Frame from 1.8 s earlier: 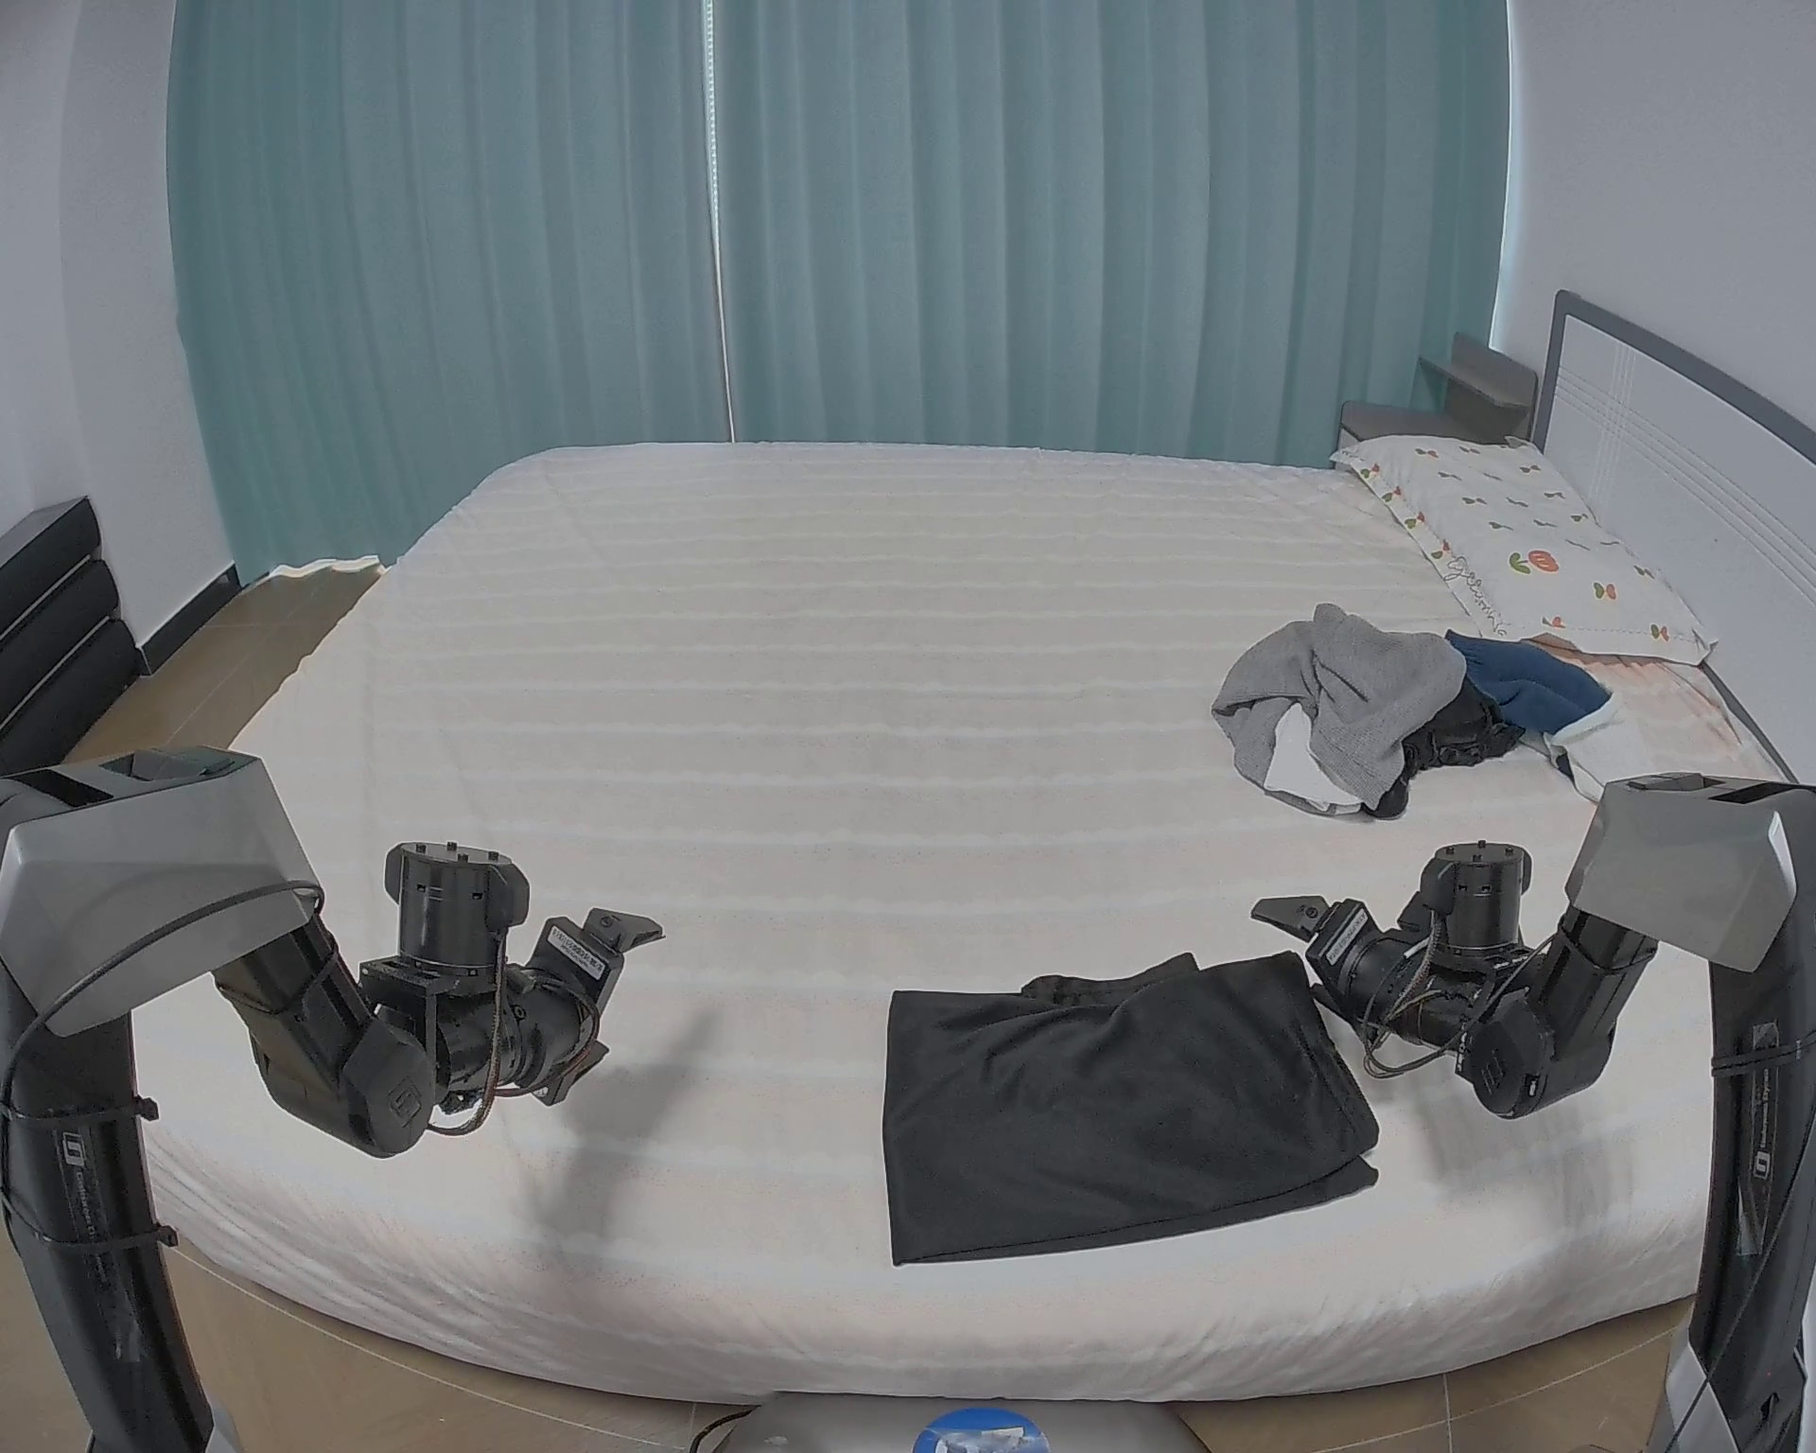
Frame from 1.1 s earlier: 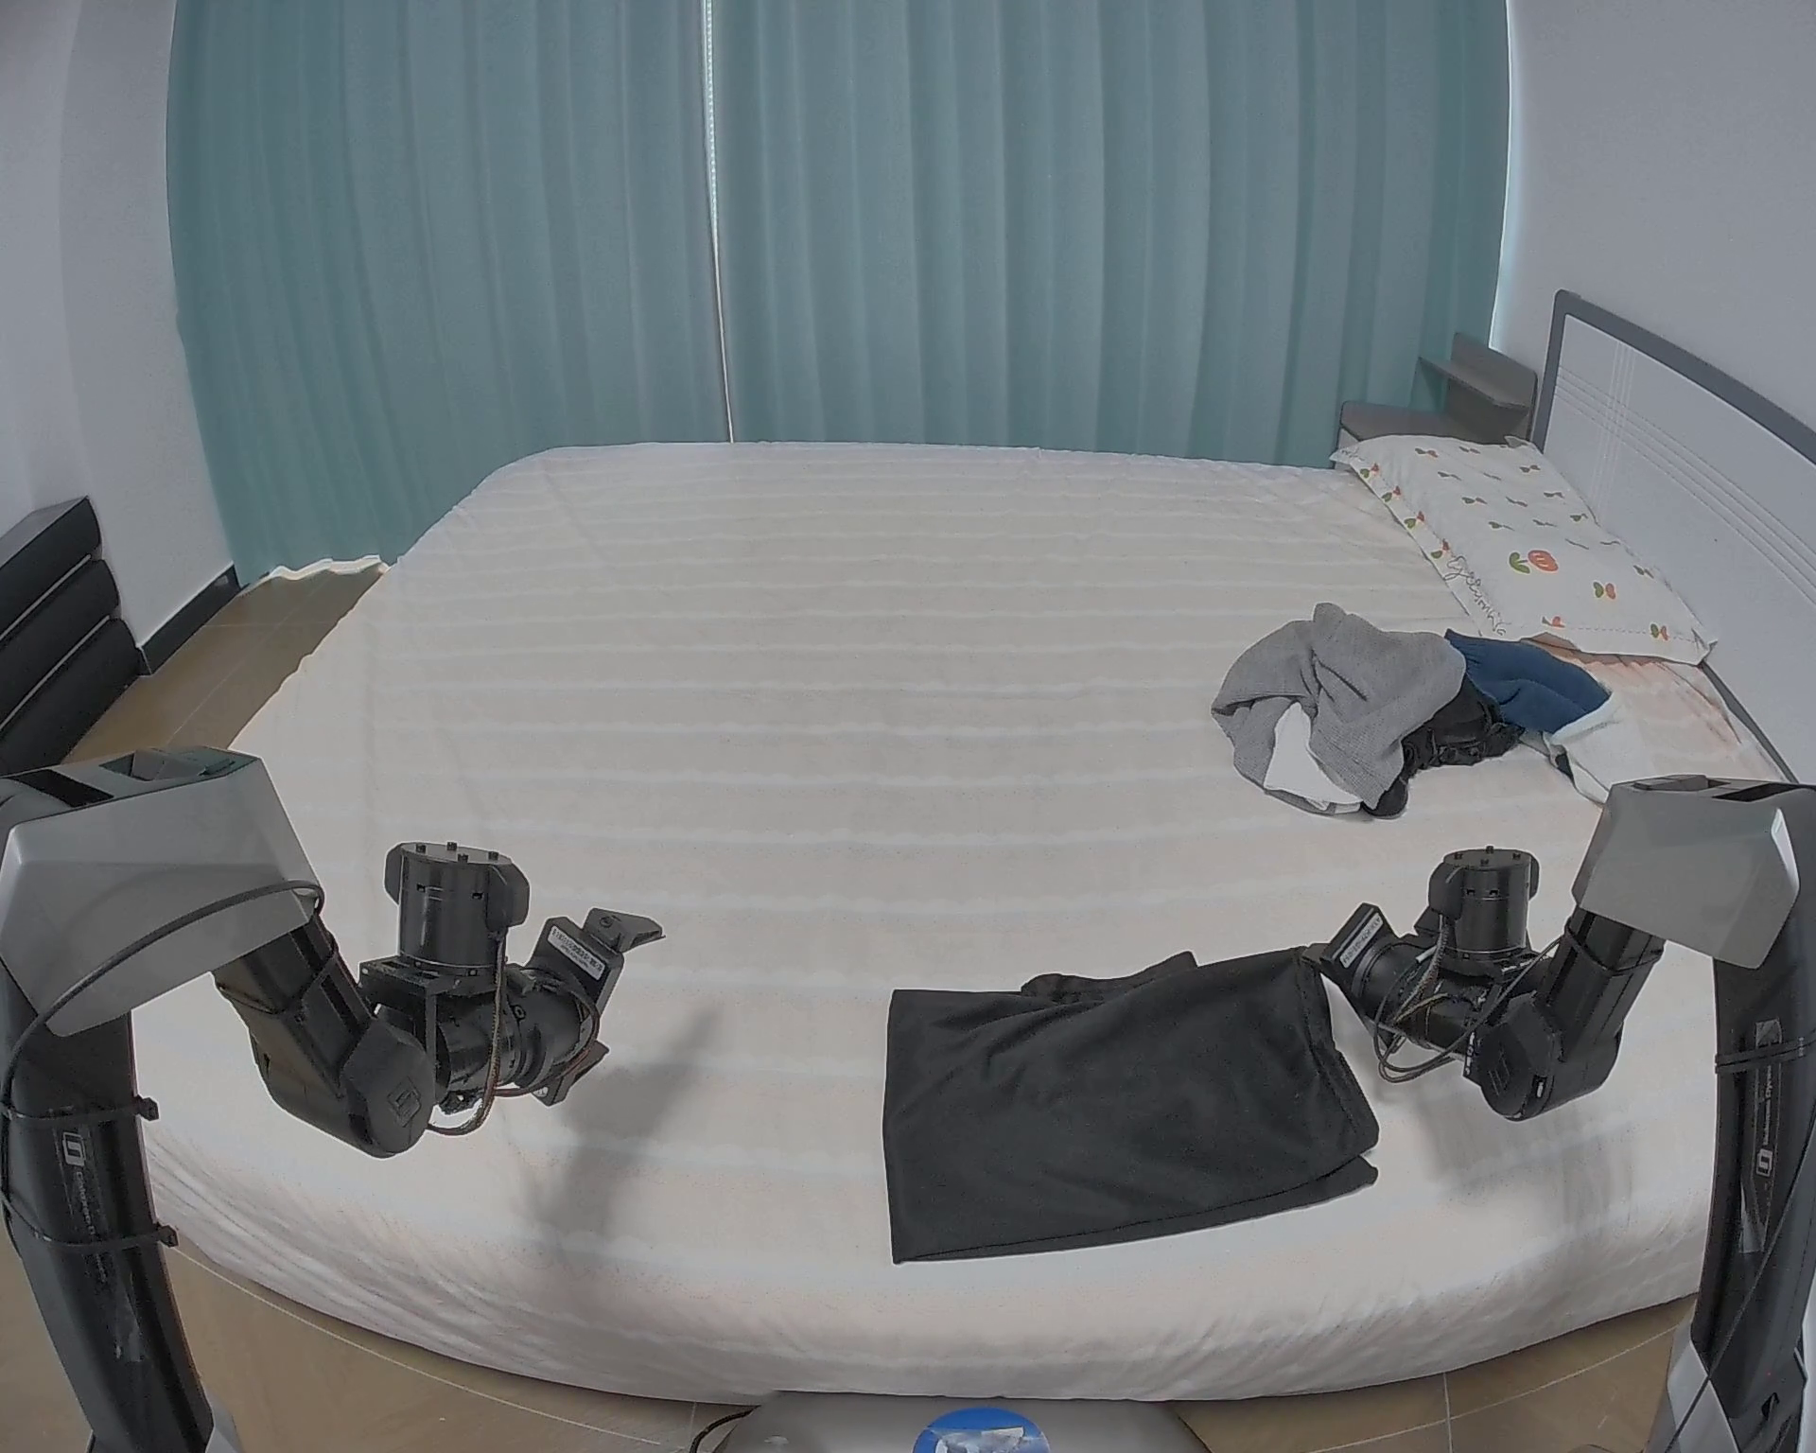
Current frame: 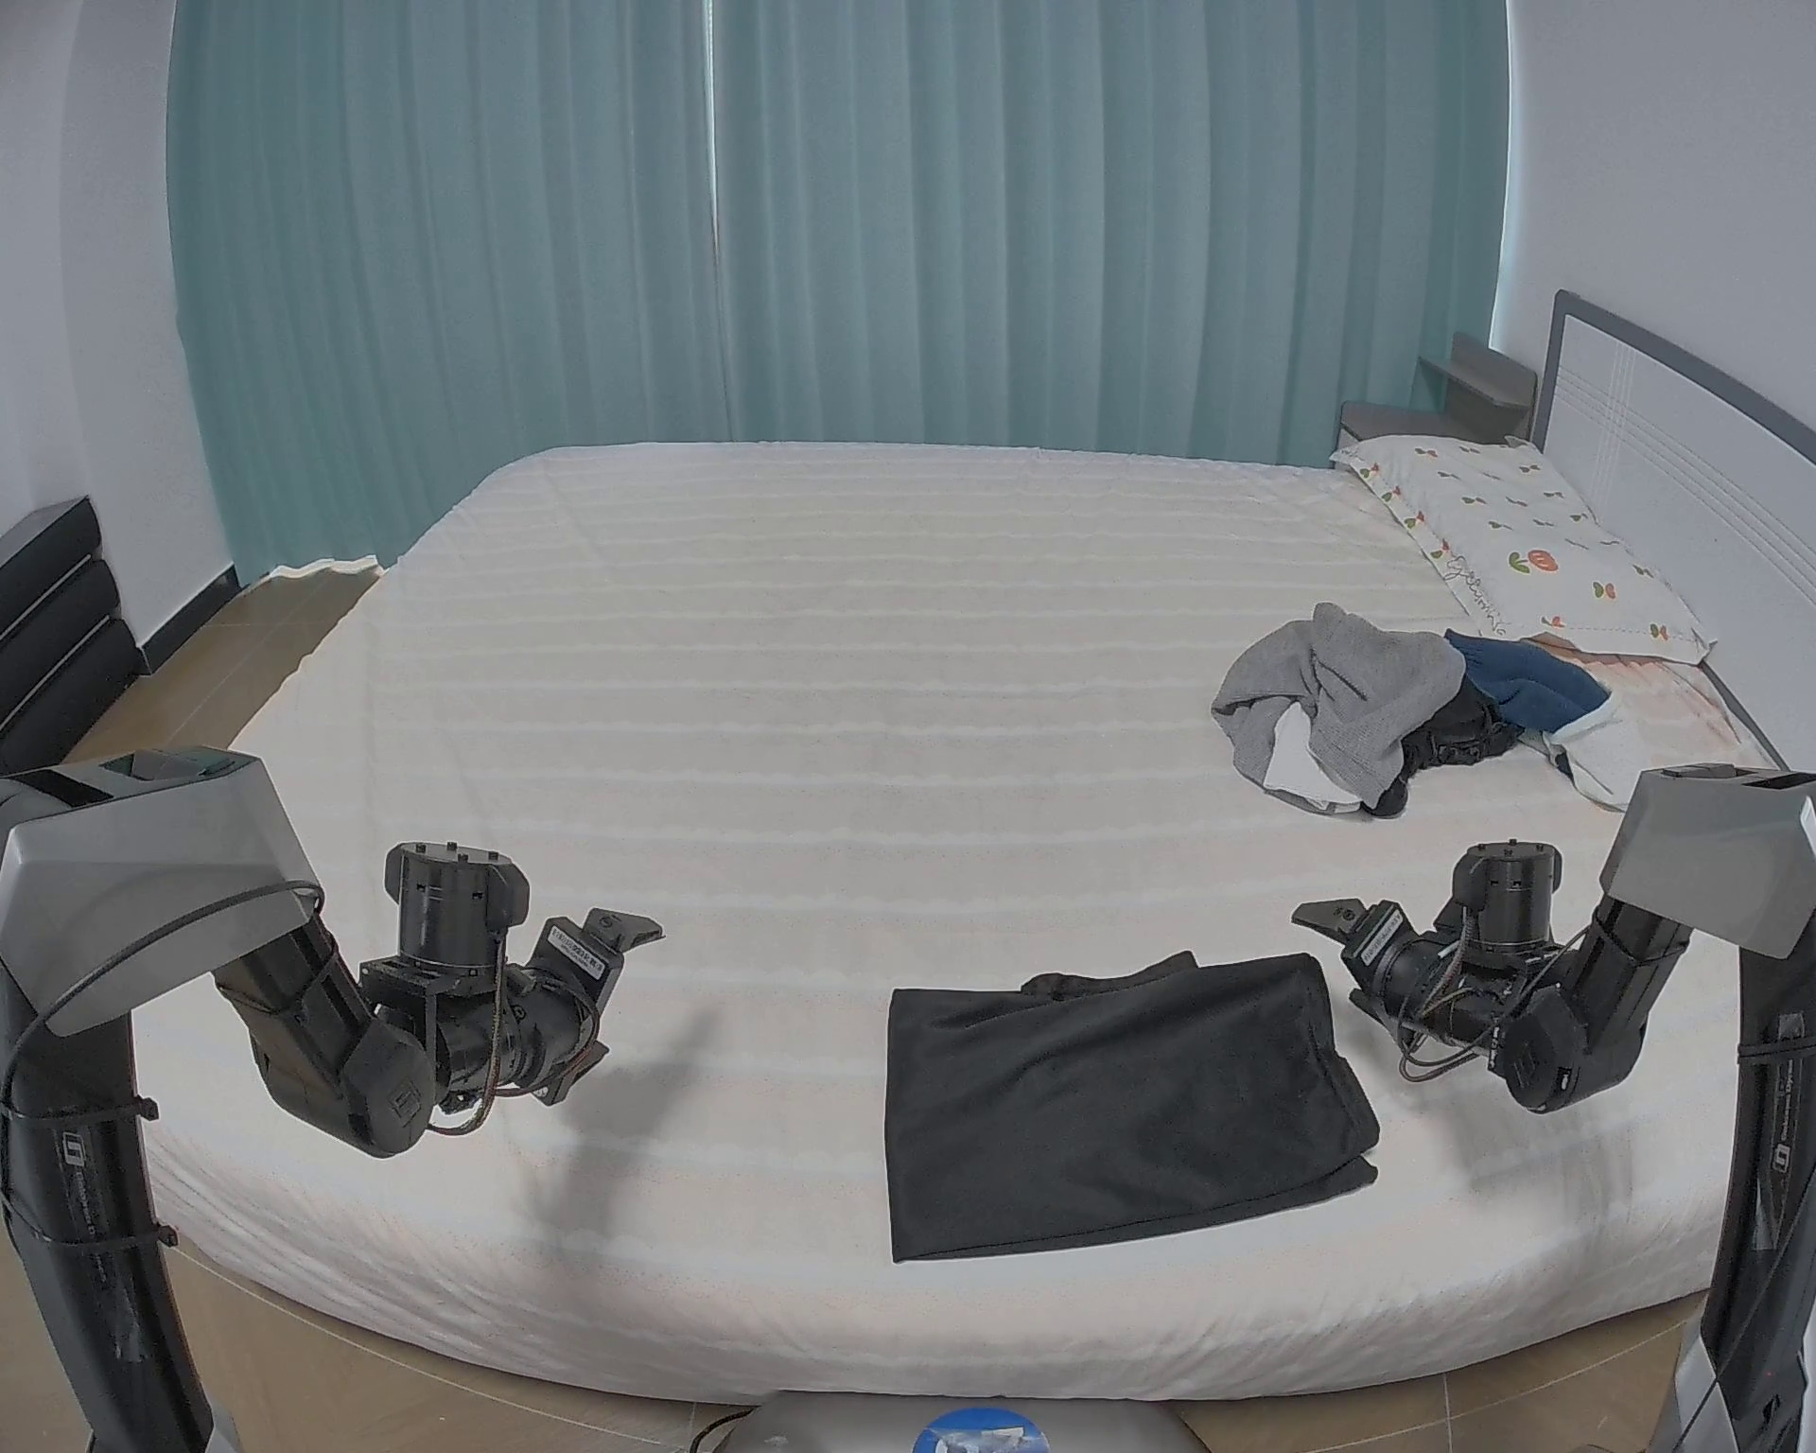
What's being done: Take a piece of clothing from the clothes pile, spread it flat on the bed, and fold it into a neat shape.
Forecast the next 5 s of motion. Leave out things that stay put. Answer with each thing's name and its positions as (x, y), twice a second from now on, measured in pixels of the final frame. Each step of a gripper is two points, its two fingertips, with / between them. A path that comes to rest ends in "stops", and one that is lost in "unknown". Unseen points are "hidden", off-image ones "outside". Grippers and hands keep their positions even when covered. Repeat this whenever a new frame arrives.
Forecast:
black folded trousers: (1121, 1110) (1118, 1093) (1113, 1067) (1117, 1067) (1124, 1067) (1124, 1067) (1126, 1084) (1129, 1110) stops
robot's right gripper: (1306, 904)/(1359, 983) (1300, 1008)/(1369, 1057) (1308, 1042)/(1358, 1070) (1349, 1091)/(1353, 1093) (1370, 1103)/(1375, 1103) (1342, 1087)/(1401, 1098) (1319, 947)/(1379, 1007) (1302, 906)/(1349, 984) (1324, 945)/(1327, 950) (1341, 936)/(1344, 940) (1349, 939)/(1351, 943)

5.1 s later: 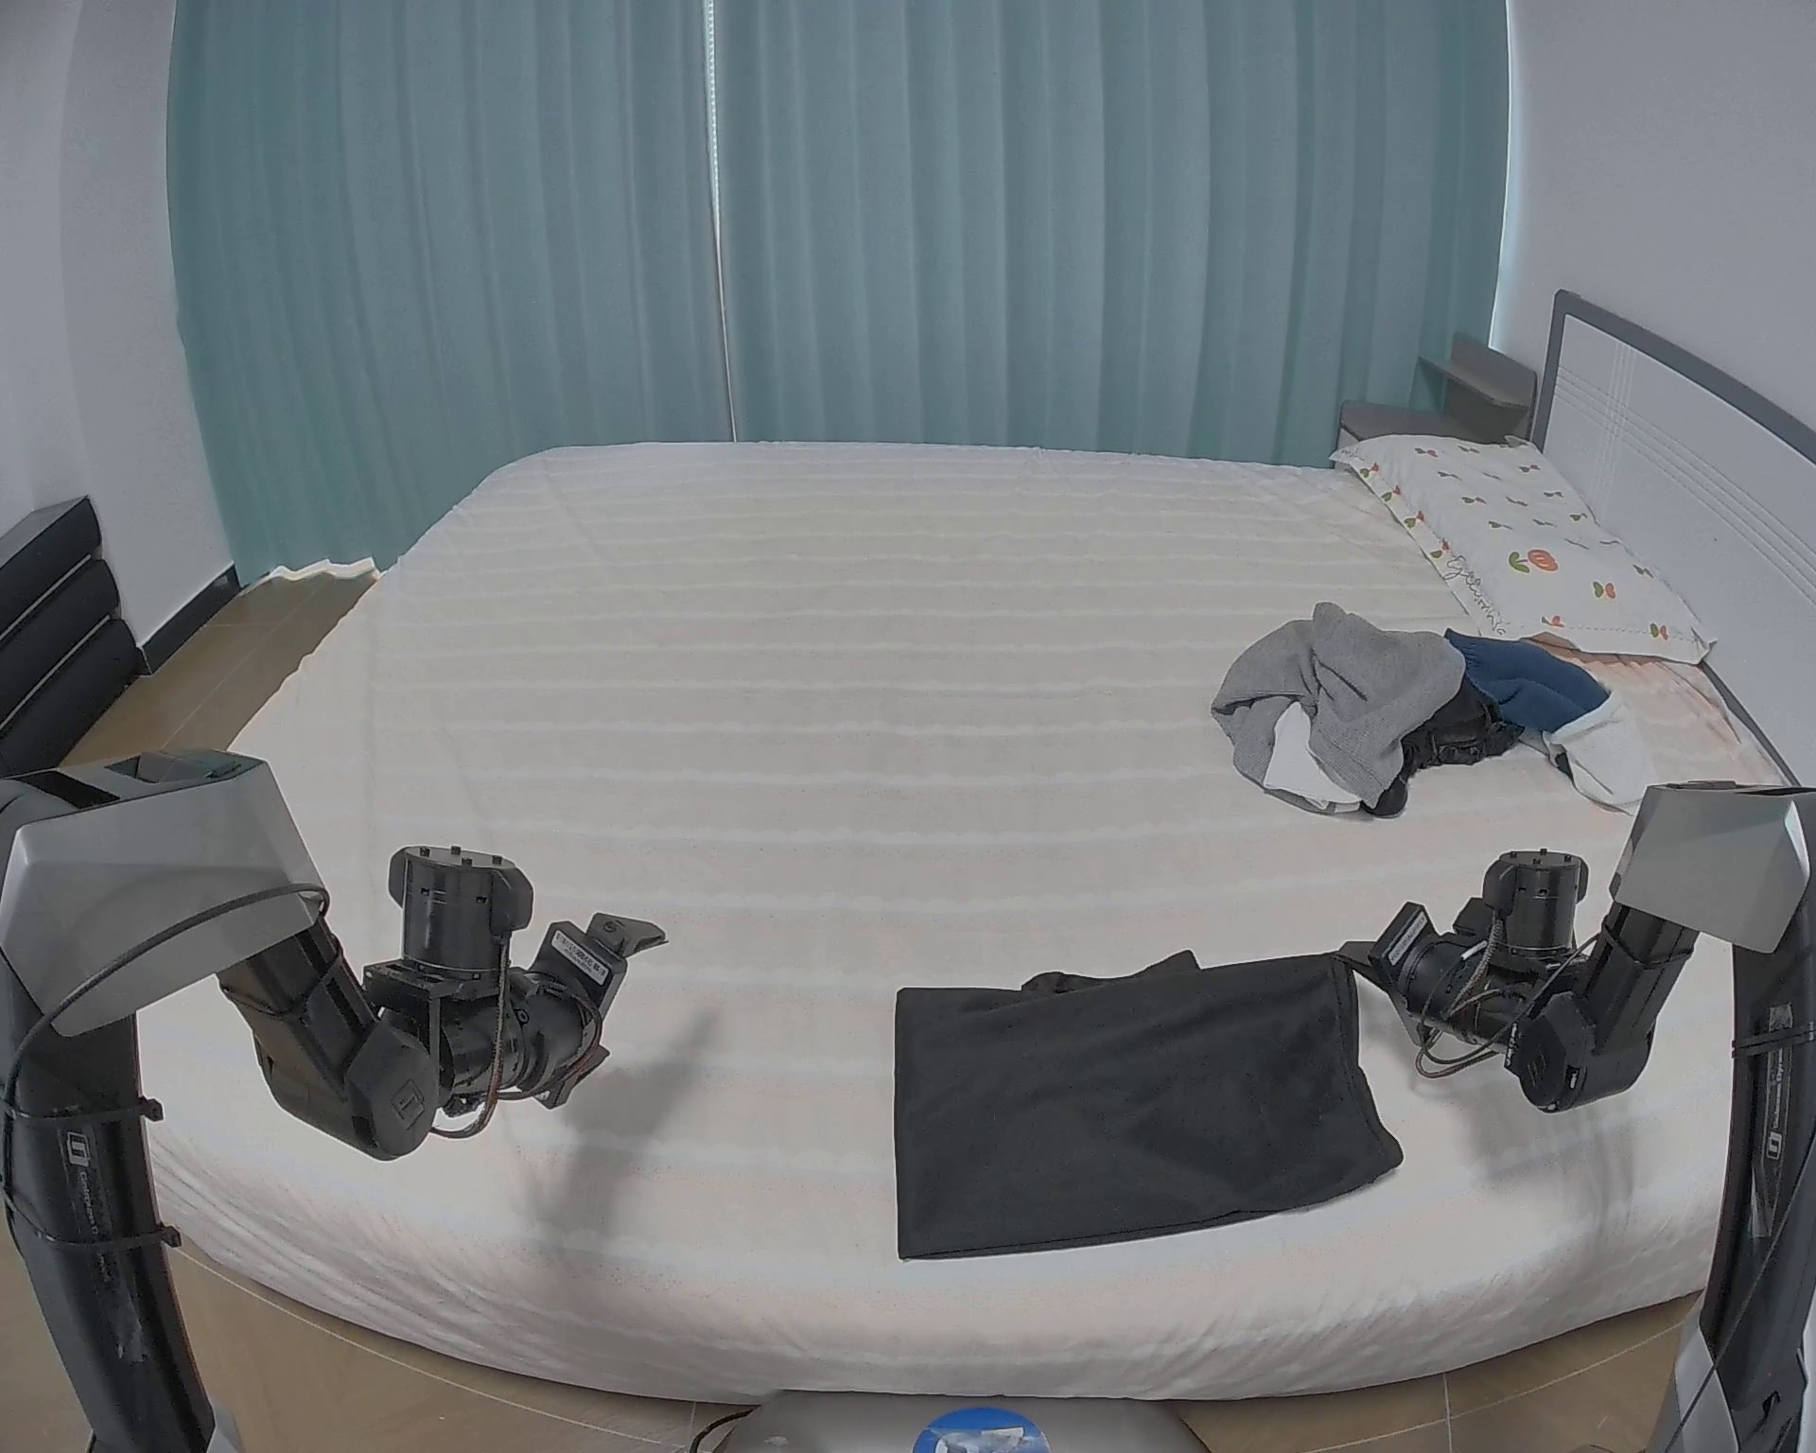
black folded trousers: (1132, 1107) (1132, 1110) (1132, 1110) (1128, 1087) (1124, 1064) (1037, 1069) (959, 1078) stops
robot's left gripper: (604, 1051)/(658, 940) (605, 1051)/(659, 940) (605, 1050)/(659, 940) (605, 1047)/(659, 937) (605, 1046)/(659, 936) (606, 1046)/(660, 936) (616, 1038)/(673, 931) (627, 1067)/(717, 992) (674, 1085)/(769, 1045) (686, 1081)/(780, 1049) (700, 1083)/(793, 1050)
robot's right gripper: (1349, 939)/(1352, 943) (1338, 919)/(1362, 960) (1328, 899)/(1373, 978) stops

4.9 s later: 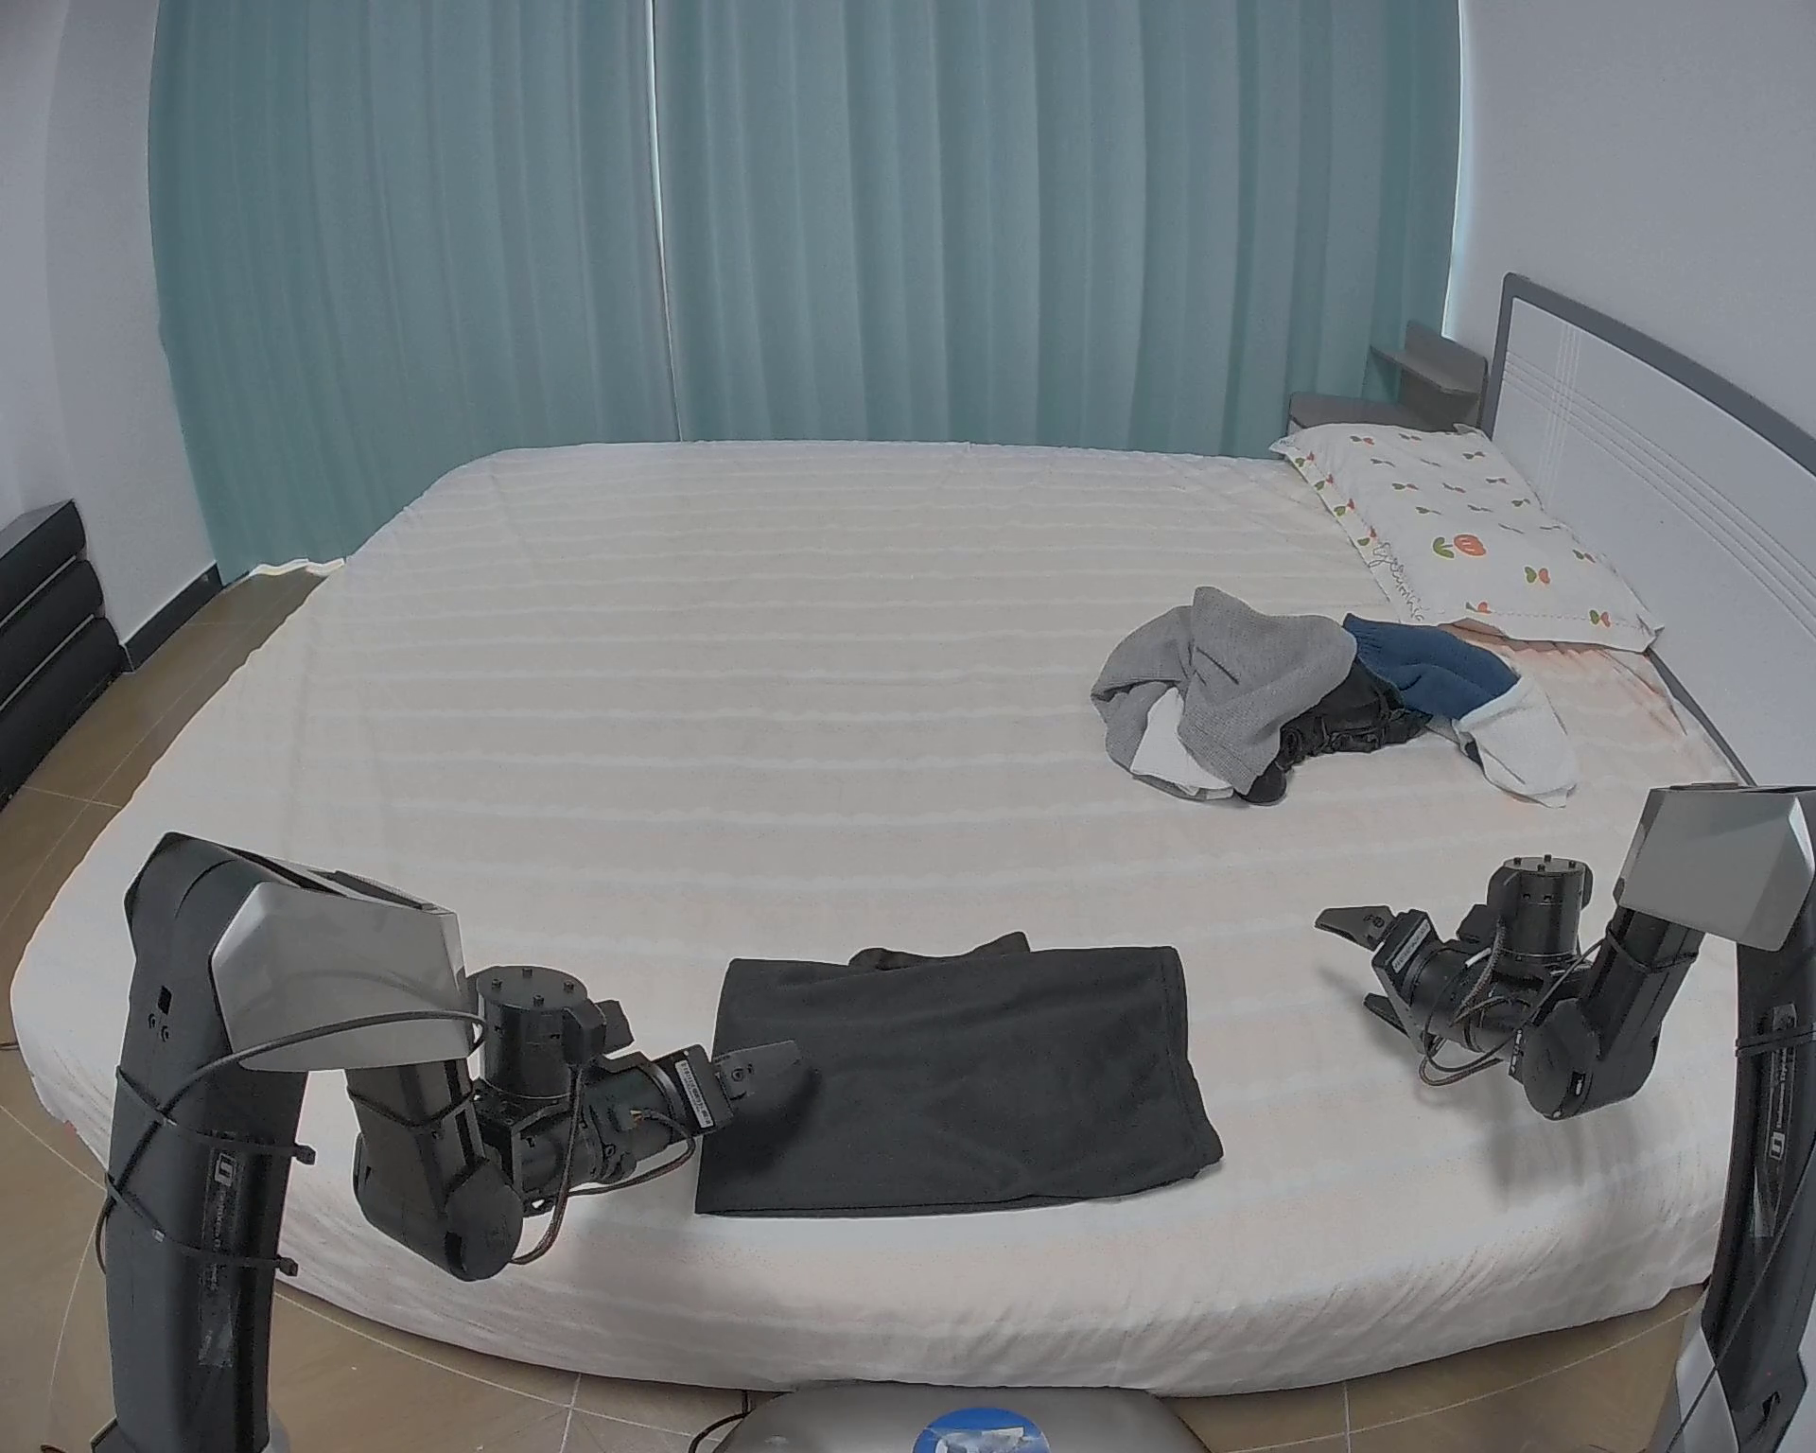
robot's left gripper: (698, 1084)/(791, 1051) (739, 1069)/(758, 1062) (725, 1069)/(732, 1066) (725, 1067)/(731, 1064) (726, 1063)/(731, 1060) (726, 1063)/(732, 1060) (726, 1062)/(732, 1060) (724, 1068)/(730, 1065) (722, 1074)/(728, 1071) (681, 1096)/(773, 1052) (643, 1104)/(733, 1049)

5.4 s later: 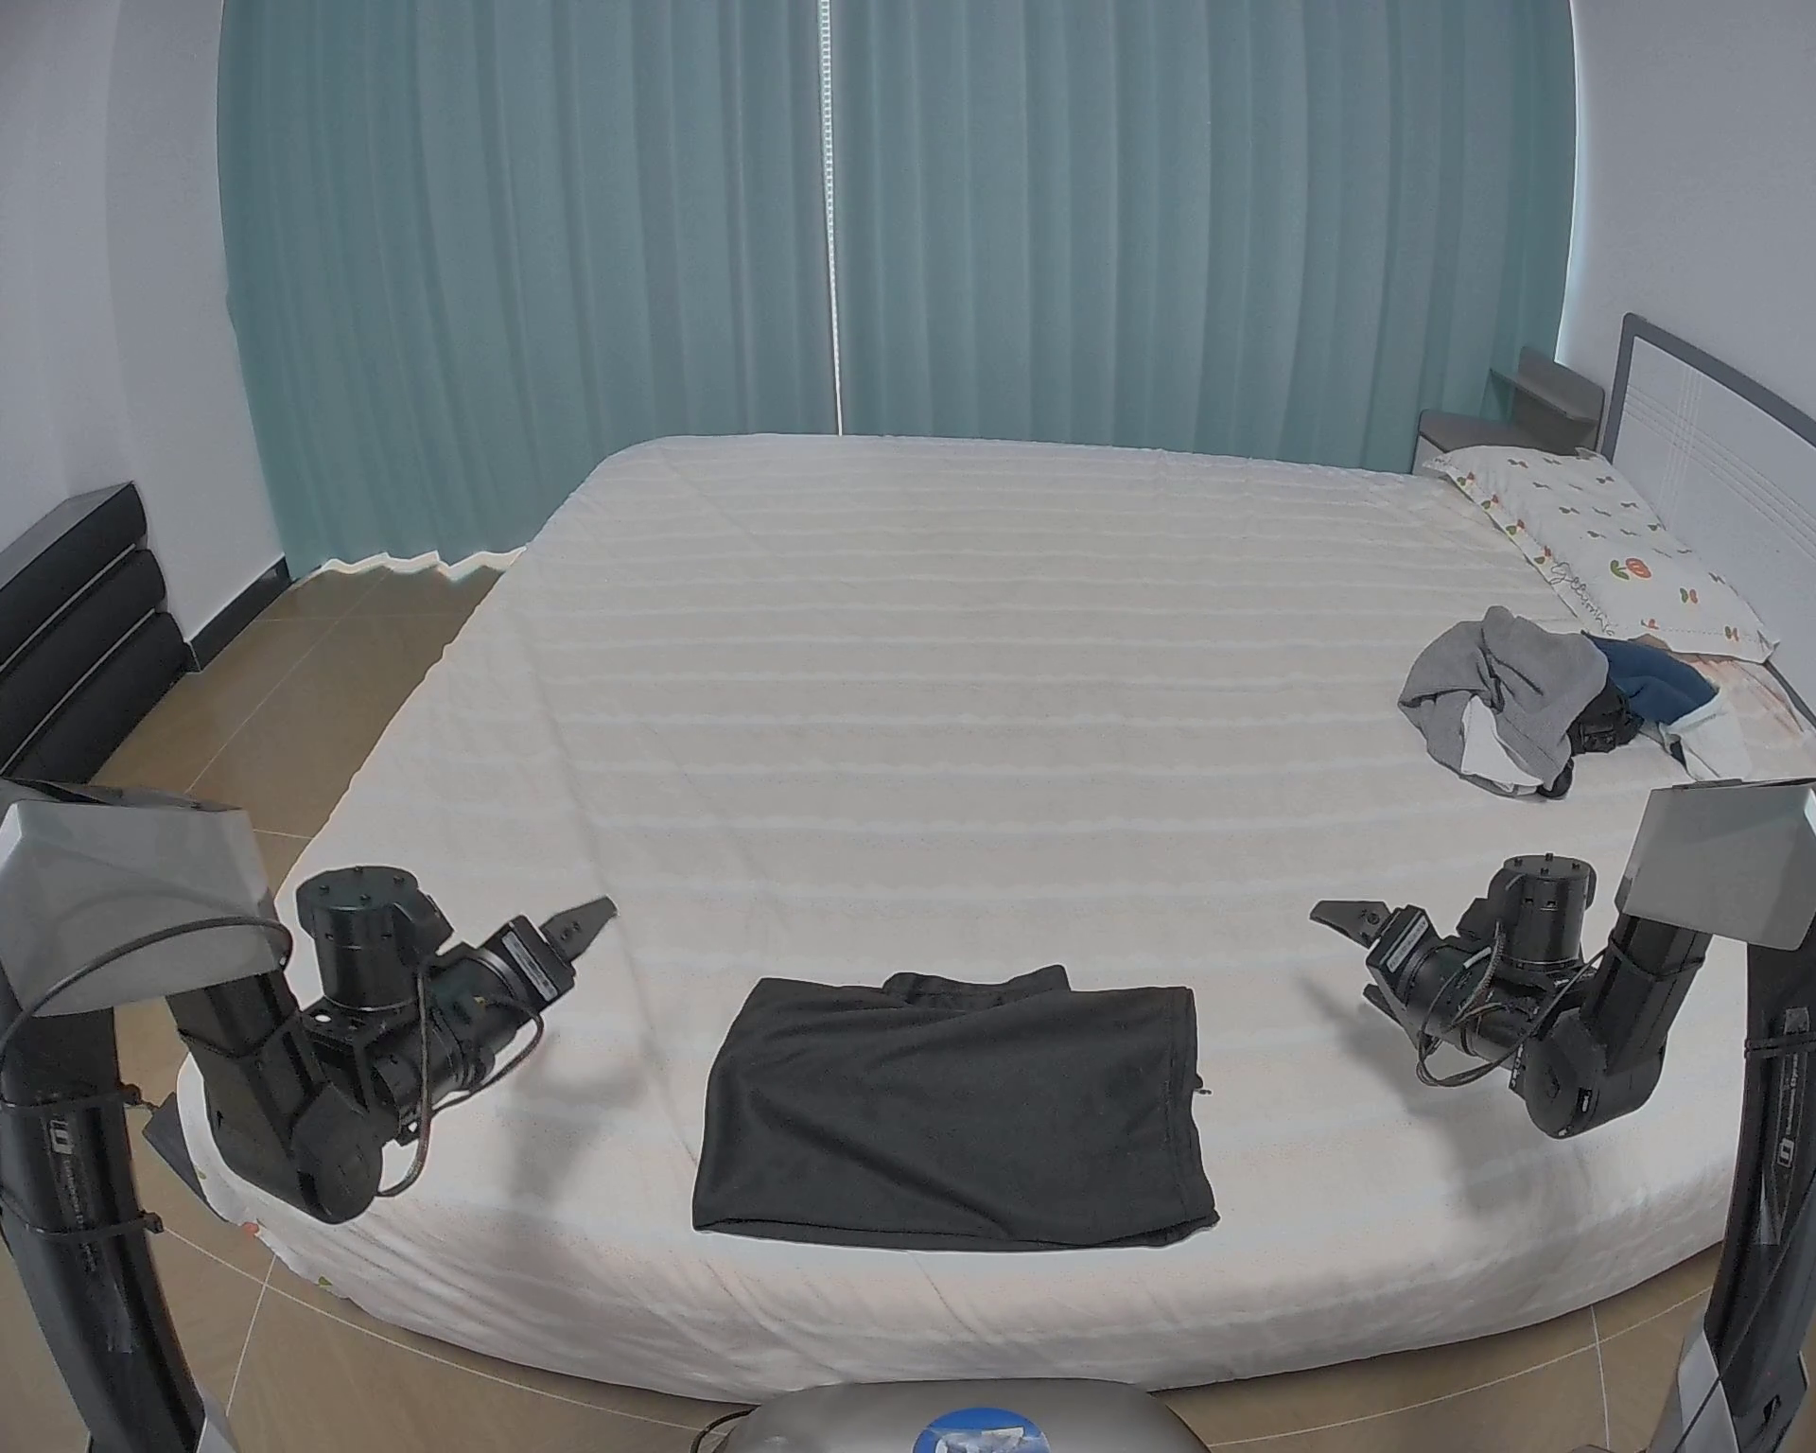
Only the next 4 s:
robot's left gripper: (522, 977)/(607, 910) (327, 758)/(428, 685) (121, 688)/(232, 613) outside/(66, 865) outside outside outside/(47, 1148) (53, 1188)/(174, 1245) (95, 1214)/(223, 1286)
robot's right gripper: (1321, 900)/(1370, 978) (1372, 786)/(1436, 858) (1522, 689)/(1604, 726) (1636, 962)/(1712, 936) (1702, 1203)/(1800, 1115) (1768, 1193)/outside (1732, 1199)/outside (1690, 1239)/(1791, 1169) (1702, 1225)/(1800, 1163)

